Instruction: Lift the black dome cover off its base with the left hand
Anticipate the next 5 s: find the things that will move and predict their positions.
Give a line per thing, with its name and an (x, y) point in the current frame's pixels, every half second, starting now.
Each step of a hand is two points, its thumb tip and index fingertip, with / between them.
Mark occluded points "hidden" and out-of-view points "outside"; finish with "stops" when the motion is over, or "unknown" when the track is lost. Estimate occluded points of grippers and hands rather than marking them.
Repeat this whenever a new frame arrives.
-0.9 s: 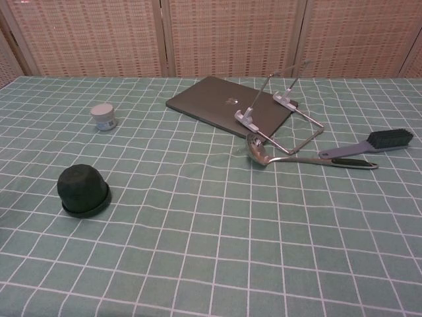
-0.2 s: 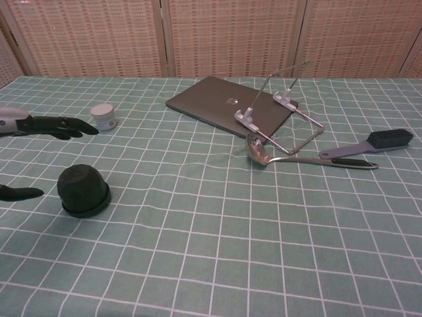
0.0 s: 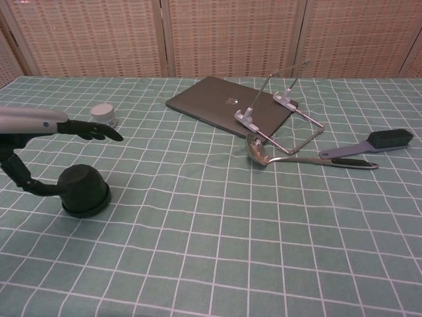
black dome cover: (82, 189) (82, 189) (82, 189) (79, 190) (76, 188) (90, 158) (84, 77) (83, 66) (89, 149) (66, 167) (65, 178)
black round base: (86, 199) (86, 199) (86, 199) (84, 202) (80, 201) (102, 170) (107, 80) (110, 68) (105, 160) (75, 178) (70, 189)
left robot hand: (68, 189)/(123, 139) (74, 199)/(132, 160) (76, 208)/(133, 174) (73, 212)/(116, 186) (73, 210)/(107, 189) (88, 178)/(120, 152) (83, 69)/(113, 61) (86, 53)/(110, 41) (92, 168)/(122, 142) (70, 189)/(98, 168) (66, 199)/(95, 179)

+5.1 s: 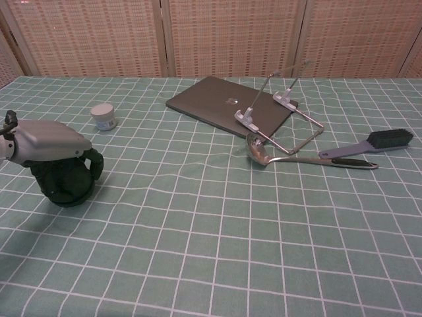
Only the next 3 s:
black dome cover: (66, 179) (78, 169) (78, 169) (81, 165) (70, 145) (47, 157) (48, 155)
black round base: (71, 190) (83, 180) (83, 180) (86, 177) stops
left robot hand: (67, 199)/(96, 179) (75, 193)/(115, 154) (73, 182)/(111, 147) (76, 178)/(100, 156) (65, 157)/(88, 135) (37, 169)/(75, 143) (33, 154)/(71, 106)

